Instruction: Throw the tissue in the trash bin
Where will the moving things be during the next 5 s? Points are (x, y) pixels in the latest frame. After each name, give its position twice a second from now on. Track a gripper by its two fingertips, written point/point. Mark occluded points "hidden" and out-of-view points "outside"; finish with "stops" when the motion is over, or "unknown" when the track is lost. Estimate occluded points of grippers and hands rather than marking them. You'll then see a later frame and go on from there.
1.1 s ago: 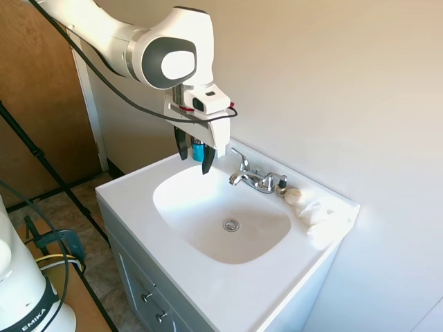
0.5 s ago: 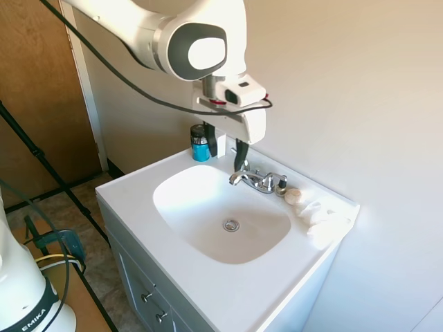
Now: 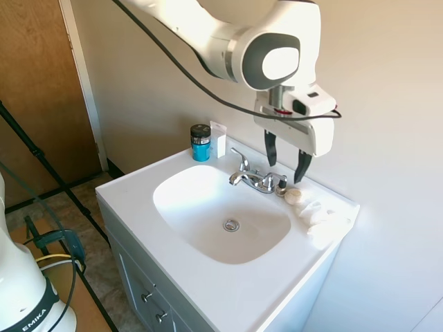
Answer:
crumpled white tissue: (323, 222) (323, 222) (323, 222) (323, 222) (322, 222) (323, 220) (304, 186) (239, 137) (172, 121) (150, 139) hidden
robot gripper with black fingers: (272, 166)/(296, 183) (297, 197)/(318, 217) (302, 212)/(322, 233) (301, 220)/(319, 240) (303, 224)/(313, 237) (308, 223)/(311, 230) (290, 181)/(293, 186) (224, 130)/(227, 134) (159, 116)/(162, 119) (138, 134)/(141, 137) (132, 147)/(136, 150)

